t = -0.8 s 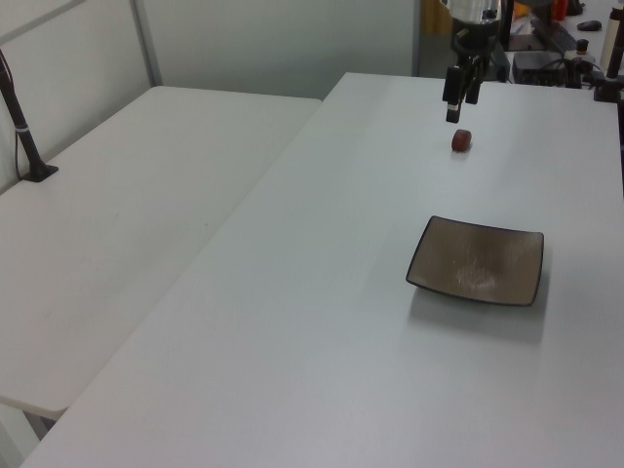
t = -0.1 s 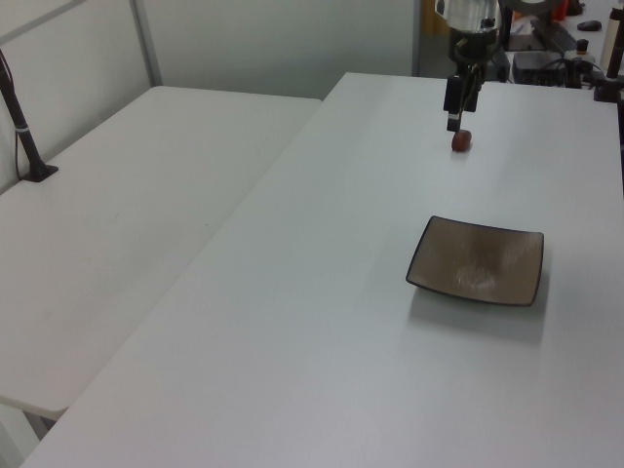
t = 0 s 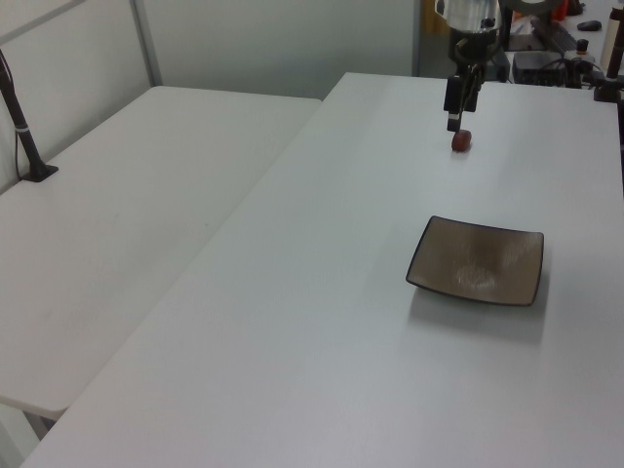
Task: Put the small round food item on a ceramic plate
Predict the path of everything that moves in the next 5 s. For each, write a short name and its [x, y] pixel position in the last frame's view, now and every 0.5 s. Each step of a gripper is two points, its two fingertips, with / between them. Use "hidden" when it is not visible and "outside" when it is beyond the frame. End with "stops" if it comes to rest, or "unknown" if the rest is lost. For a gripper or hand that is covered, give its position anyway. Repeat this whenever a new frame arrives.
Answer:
small reddish-brown round food item: [461, 140] [461, 140] [461, 140] [461, 140] [461, 140] [461, 140] [461, 140] [461, 140] [460, 139] [456, 136] [457, 123]
gripper: [469, 113]/[454, 132] [463, 109]/[464, 129] [464, 97]/[480, 116] [467, 88]/[497, 104] [453, 93]/[484, 110] [453, 110]/[484, 125] [454, 125]/[484, 138] [450, 134]/[480, 146] [458, 140]/[468, 144] [457, 142]/[462, 144] [457, 124]/[461, 126]

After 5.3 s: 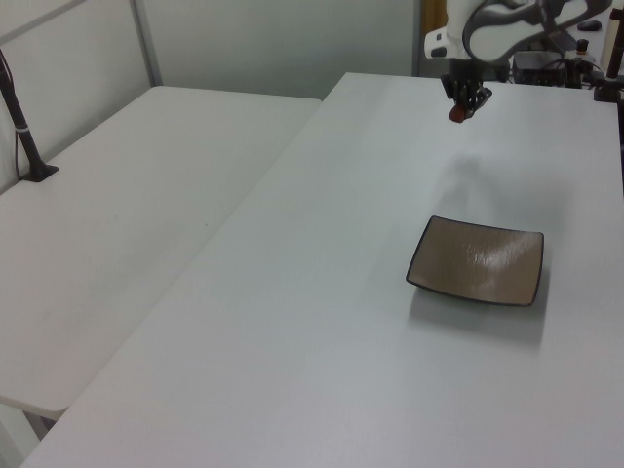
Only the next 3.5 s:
small reddish-brown round food item: [460, 112] [459, 128] [463, 181] [482, 231] [493, 263] stops
gripper: [462, 116]/[466, 119] [462, 138]/[465, 140] [468, 189]/[469, 191] [488, 234]/[489, 240] [491, 233]/[491, 254] [478, 203]/[475, 226] [460, 144]/[449, 167] [480, 103]/[463, 123]

